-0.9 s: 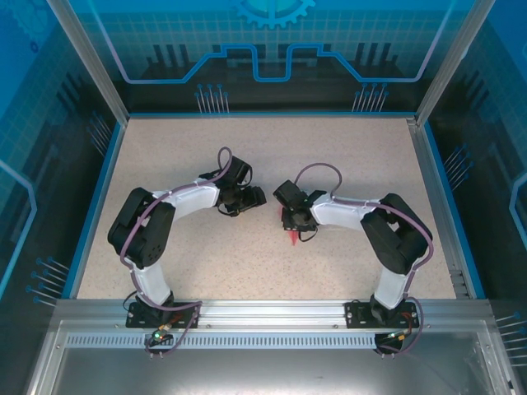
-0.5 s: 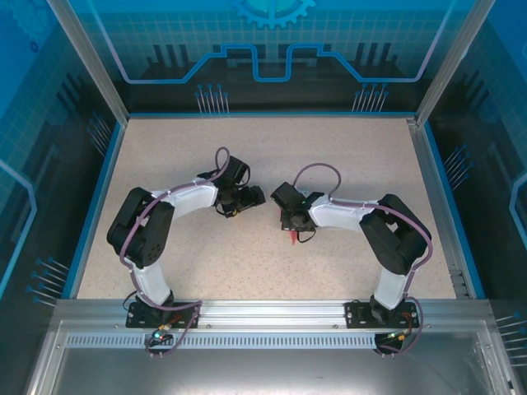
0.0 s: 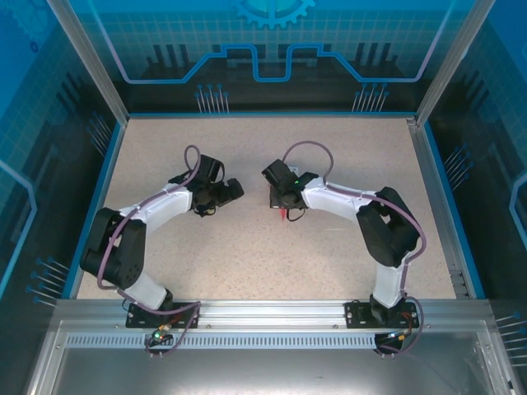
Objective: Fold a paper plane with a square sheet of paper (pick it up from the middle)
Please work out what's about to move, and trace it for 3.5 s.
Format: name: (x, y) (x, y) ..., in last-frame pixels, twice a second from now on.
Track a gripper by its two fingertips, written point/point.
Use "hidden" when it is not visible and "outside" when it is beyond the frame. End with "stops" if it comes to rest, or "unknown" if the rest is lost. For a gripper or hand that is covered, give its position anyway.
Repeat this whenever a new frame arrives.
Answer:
pink paper plane: (282, 194) (274, 182) stops
robot's left gripper: (213, 206)/(237, 194) (210, 210)/(234, 197) (210, 210)/(234, 197) (205, 199)/(230, 186) (170, 180)/(199, 169) (149, 200)/(177, 189) (160, 190)/(187, 184) (169, 186)/(195, 184)
robot's right gripper: (283, 199)/(283, 199) (275, 188)/(277, 188) (273, 191)/(279, 191) (272, 155)/(297, 156) (348, 162)/(381, 169) (367, 197)/(397, 203) (355, 188)/(384, 190) (348, 184)/(377, 184)

